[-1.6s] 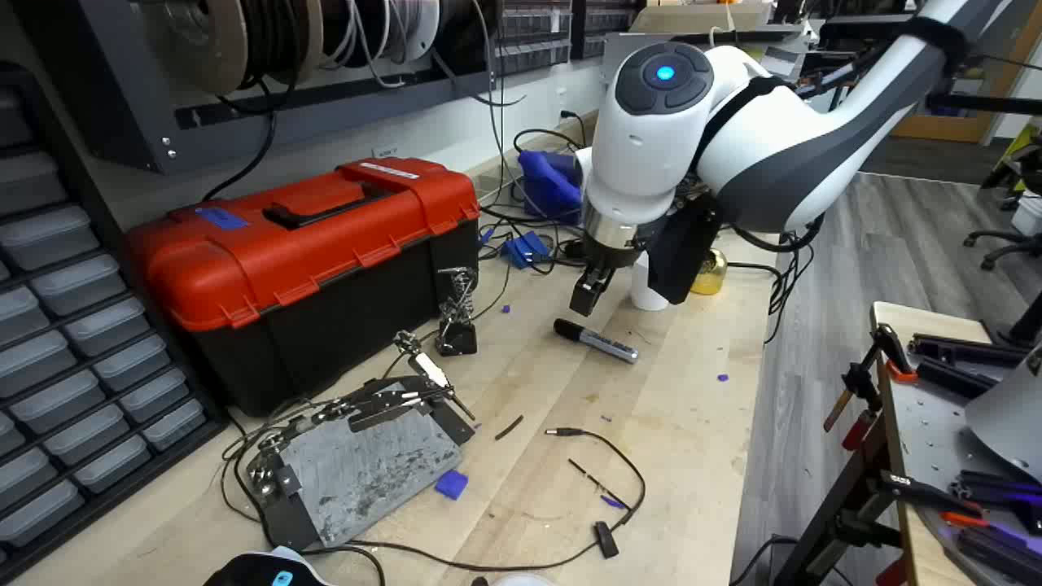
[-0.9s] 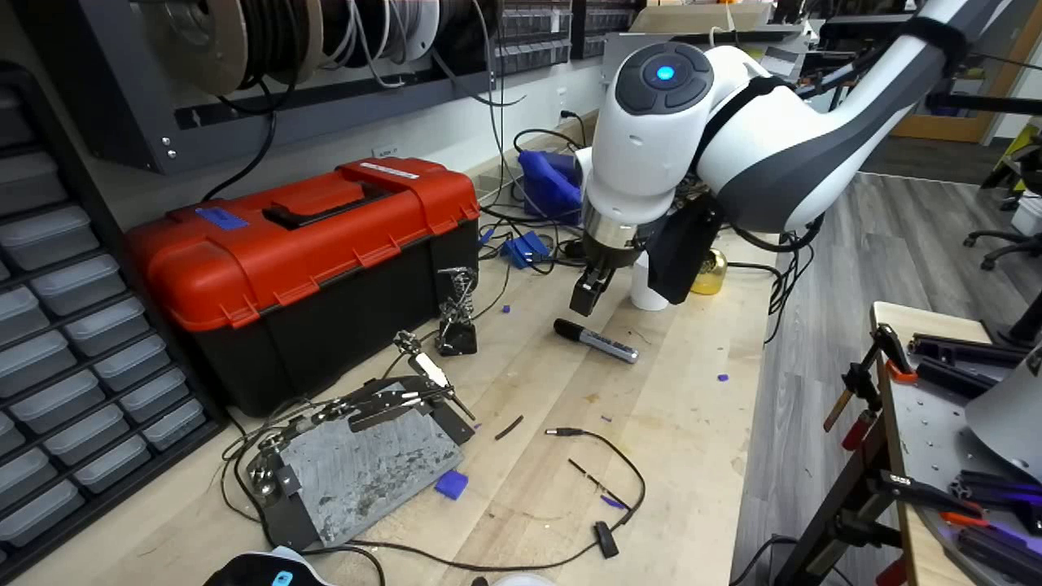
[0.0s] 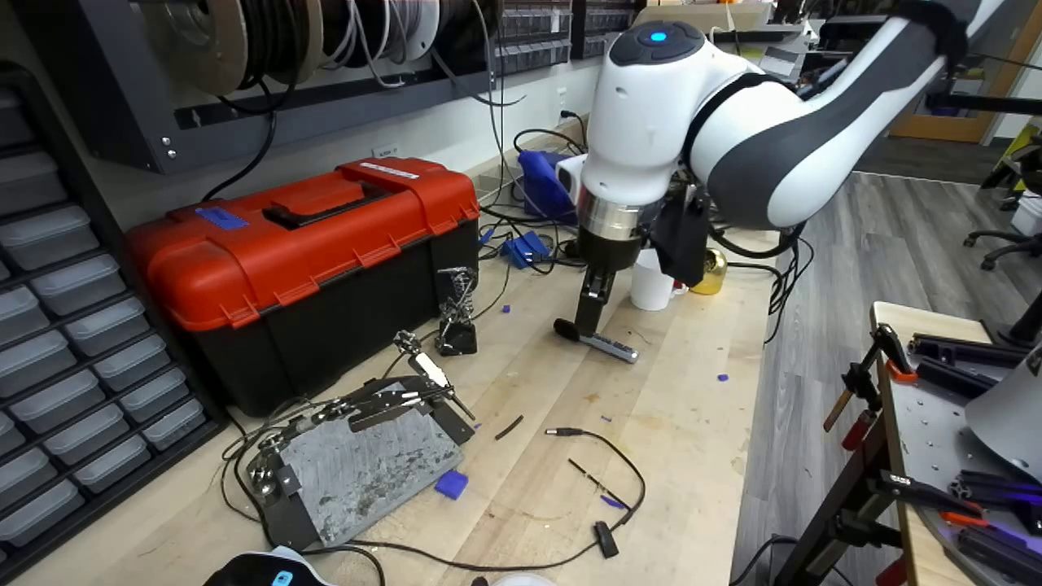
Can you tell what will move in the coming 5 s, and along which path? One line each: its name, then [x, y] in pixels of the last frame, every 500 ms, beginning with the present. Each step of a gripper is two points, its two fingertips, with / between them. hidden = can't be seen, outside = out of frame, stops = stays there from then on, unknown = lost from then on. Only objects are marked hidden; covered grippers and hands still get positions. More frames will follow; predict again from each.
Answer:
grey marker with black cap: [596, 340] [596, 340] [596, 340] [596, 340] [596, 340] [596, 340] [596, 340] [596, 340] [595, 342] [596, 340] [606, 318]
gripper: [598, 286]/[585, 331] [603, 304]/[593, 342] [608, 308]/[593, 340] [607, 292]/[587, 322] [583, 304]/[560, 333] [588, 317]/[565, 347] [590, 315]/[566, 344] [587, 331]/[564, 356] [578, 335]/[569, 345] [573, 337]/[569, 343] [584, 311]/[580, 317]

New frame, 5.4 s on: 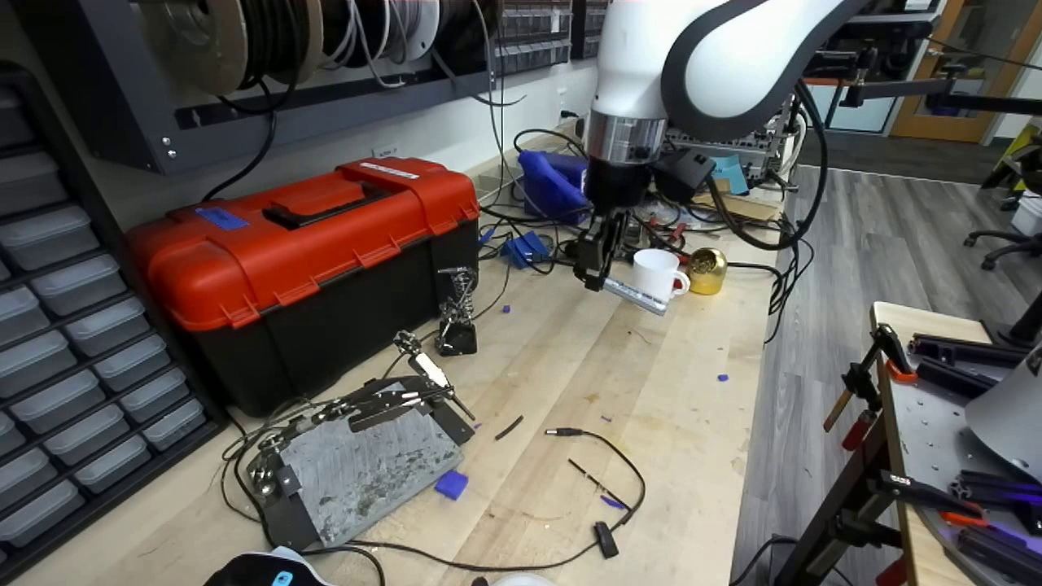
grey marker with black cap: [620, 290] [636, 259] [646, 230] [651, 208] [648, 200] [639, 217] [642, 227] [643, 232] [645, 240] [645, 255] [645, 260]
gripper: [598, 282]/[593, 287] [615, 237]/[610, 240] [626, 212]/[621, 215] [633, 192]/[628, 195] [629, 187]/[624, 191] [620, 203]/[615, 206] [623, 215]/[619, 219] [627, 217]/[623, 220] [631, 222]/[627, 226] [632, 238]/[621, 247] [640, 218]/[618, 236]

